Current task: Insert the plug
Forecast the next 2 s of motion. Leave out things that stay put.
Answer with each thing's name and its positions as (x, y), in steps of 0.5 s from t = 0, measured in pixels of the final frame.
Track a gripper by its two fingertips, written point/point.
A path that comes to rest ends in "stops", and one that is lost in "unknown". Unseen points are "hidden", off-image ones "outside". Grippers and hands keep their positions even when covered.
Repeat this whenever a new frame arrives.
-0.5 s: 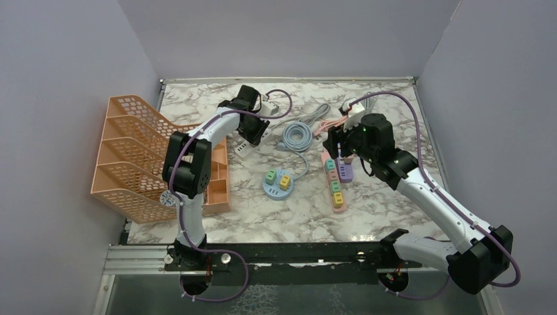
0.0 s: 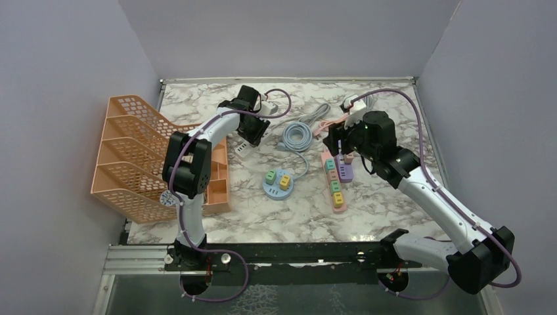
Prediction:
robot's left gripper: (253, 141)/(258, 145) (244, 122)/(262, 131) (227, 133)/(252, 138) (202, 155)/(230, 159) (186, 158)/(216, 161)
robot's right gripper: (324, 139)/(339, 131) (328, 144)/(344, 138) (354, 148)/(380, 148) (382, 164)/(412, 169) (397, 166)/(427, 173)

